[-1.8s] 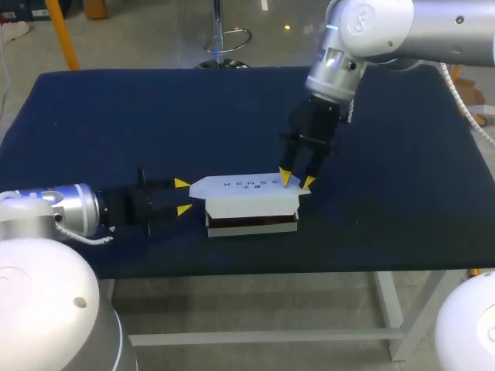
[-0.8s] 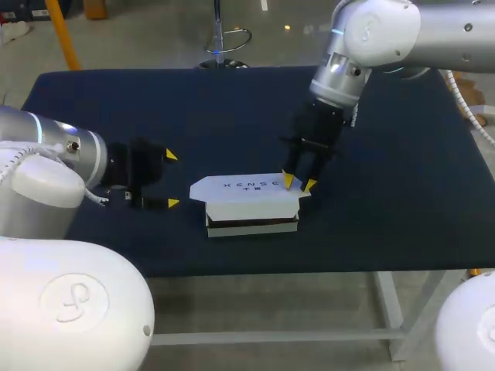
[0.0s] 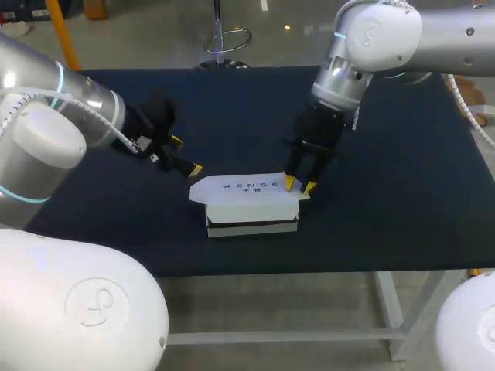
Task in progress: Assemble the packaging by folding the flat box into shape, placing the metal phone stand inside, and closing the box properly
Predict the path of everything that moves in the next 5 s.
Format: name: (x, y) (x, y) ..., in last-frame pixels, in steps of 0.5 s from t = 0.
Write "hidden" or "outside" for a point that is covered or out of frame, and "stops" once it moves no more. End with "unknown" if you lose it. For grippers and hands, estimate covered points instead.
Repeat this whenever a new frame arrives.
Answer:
robot's left gripper: (185, 155) (193, 151) (198, 156) (206, 162) (213, 174) (207, 187) (208, 192) (209, 195) (211, 196) (211, 199) (209, 202)
robot's right gripper: (299, 187) (300, 189) (300, 190) (301, 192) (300, 192) (300, 192) (299, 192) (300, 194) (301, 197) stops

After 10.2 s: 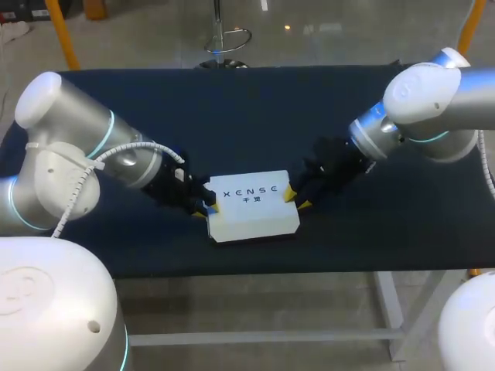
white cardboard box: (251, 206) (251, 206) (252, 206) (253, 204) (253, 201) stops
robot's left gripper: (208, 208) (209, 208) (210, 207) (211, 204) (210, 198) (208, 192) stops
robot's right gripper: (295, 201) (295, 201) (297, 202) (297, 199) (296, 194) (295, 192) (295, 191) stops

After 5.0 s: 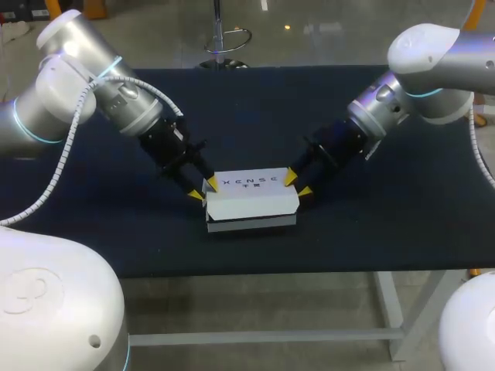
white cardboard box: (251, 199) (251, 200) (252, 200) (252, 199) (252, 198) (251, 197) (251, 195) (250, 194) (249, 192) (249, 189) (248, 187)
robot's left gripper: (206, 190) (206, 189) (208, 186) (209, 183) (209, 179) (207, 175) (207, 171) (206, 167) (205, 165) (206, 160) (205, 160)
robot's right gripper: (295, 188) (296, 188) (296, 184) (295, 182) (295, 179) (294, 177) (294, 173) (293, 168) (292, 166) (290, 162) (288, 161)

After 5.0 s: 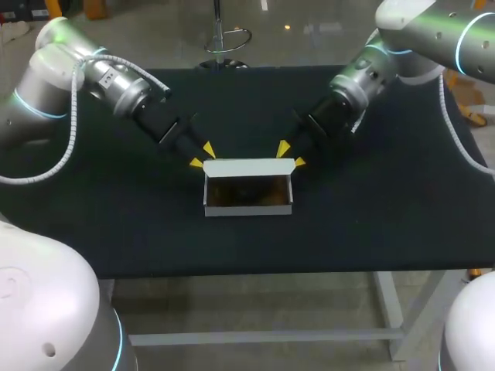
robot's left gripper: (205, 160) (205, 161) (205, 164) (205, 166) (206, 168) (206, 173) (205, 178) (201, 177) (198, 176) (186, 167) (197, 160)
robot's right gripper: (288, 161) (288, 161) (288, 162) (288, 164) (288, 167) stops

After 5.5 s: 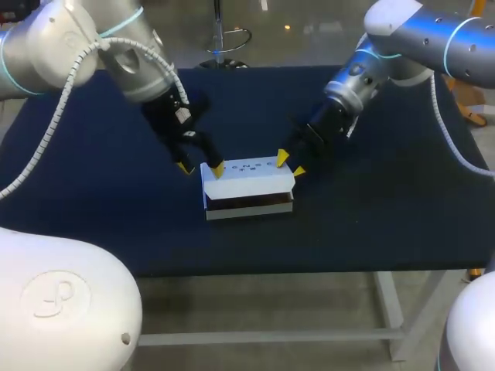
robot's left gripper: (202, 168) (205, 170) (221, 174) (224, 175) (226, 174) (228, 175) (229, 177) (231, 179) (231, 181) (231, 186) (232, 191)
robot's right gripper: (288, 170) (288, 170) (288, 170) (288, 170) (288, 170) (288, 170) (288, 170) (288, 170) (288, 171) (293, 174) (297, 175)

